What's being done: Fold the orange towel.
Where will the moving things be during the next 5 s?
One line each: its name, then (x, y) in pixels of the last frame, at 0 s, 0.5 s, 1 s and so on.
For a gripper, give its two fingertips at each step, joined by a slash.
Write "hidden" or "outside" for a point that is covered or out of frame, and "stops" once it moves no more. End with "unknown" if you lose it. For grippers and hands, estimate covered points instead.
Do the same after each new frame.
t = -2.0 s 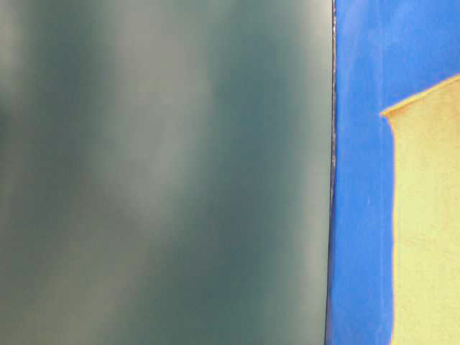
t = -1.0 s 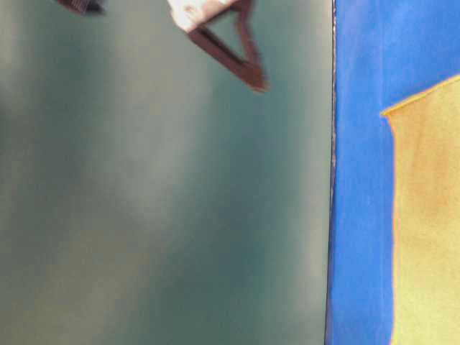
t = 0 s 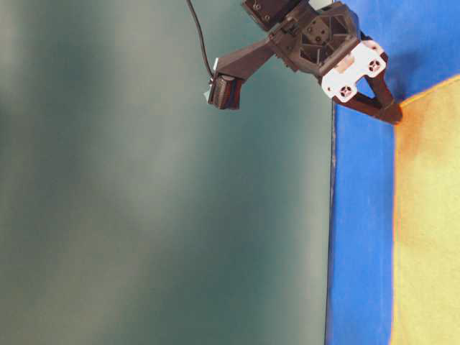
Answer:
orange towel: (428, 219) (425, 219) (422, 219) (428, 205) (449, 169) (454, 140) (456, 114) (458, 87) (458, 82) hidden hidden
right gripper: (397, 124)/(400, 119) (388, 125)/(391, 121) (379, 126)/(382, 122) (392, 114)/(395, 110) (441, 80)/(446, 75) (454, 70)/(457, 66) (457, 68)/(458, 63) (459, 65)/(459, 60) (431, 89)/(439, 81) (459, 96)/(459, 90) (459, 95)/(459, 89)

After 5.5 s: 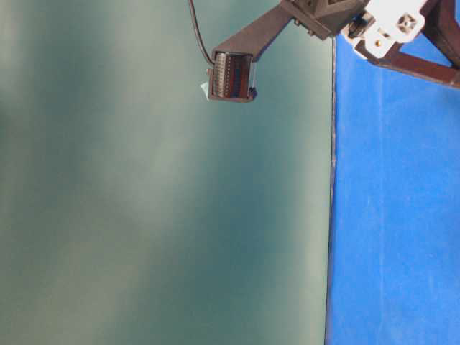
orange towel: hidden (428, 188) (400, 201) (381, 214) (376, 203) (390, 160) (373, 58) (391, 43) (406, 93) (410, 112) (411, 119)
right gripper: (459, 93)/(459, 89) (386, 101)/(391, 96) (333, 101)/(338, 96) (294, 117)/(298, 113) (273, 135)/(276, 132) (264, 151)/(267, 147) (258, 107)/(262, 104) (269, 94)/(273, 90) (303, 143)/(307, 139) (320, 155)/(324, 152) (298, 136)/(302, 133)
left gripper: outside outside outside outside (303, 261)/(310, 269) (290, 142)/(299, 151) (283, 2)/(293, 7) (327, 16)/(335, 17) (428, 106)/(430, 112) (459, 139)/(459, 145) (405, 176)/(411, 186)

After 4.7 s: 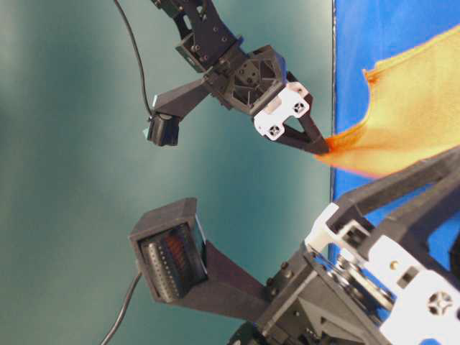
orange towel: (410, 114) (413, 122) (415, 129) (415, 129) (415, 129) (415, 129) (415, 129) (417, 130) (412, 130) (405, 129) (396, 127)
right gripper: (323, 154)/(328, 150) (278, 122)/(282, 119) (234, 82)/(240, 79) (210, 25)/(217, 20) (228, 40)/(236, 34) (290, 78)/(295, 73) (367, 86)/(372, 80) (377, 87)/(380, 83) (366, 85)/(369, 81) (351, 84)/(355, 81) (330, 82)/(333, 78)
left gripper: (459, 142)/(459, 147) (361, 203)/(372, 217) (266, 262)/(283, 280) (204, 301)/(214, 308) (222, 268)/(233, 276) (278, 190)/(285, 195) (358, 174)/(363, 180) (370, 185)/(374, 188) (361, 184)/(364, 187) (346, 182)/(350, 186) (327, 180)/(331, 184)

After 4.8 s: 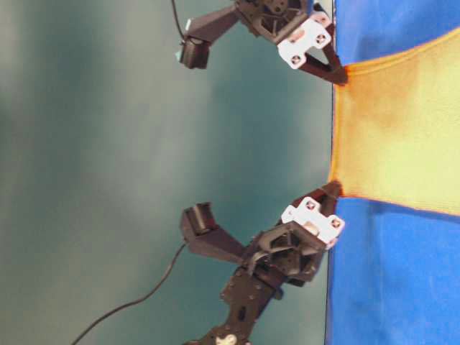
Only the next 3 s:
orange towel: (400, 129) (390, 124) (411, 122) (432, 121) (436, 121) stops
right gripper: (343, 85)/(346, 81) (309, 77)/(313, 73) (368, 54)/(372, 50) (444, 40)/(445, 36) outside outside outside
left gripper: (336, 181)/(340, 185) (313, 178)/(318, 182) (383, 201)/(389, 206) (447, 212)/(448, 218) (398, 242)/(402, 255) (321, 277)/(329, 298) (244, 311)/(257, 341)

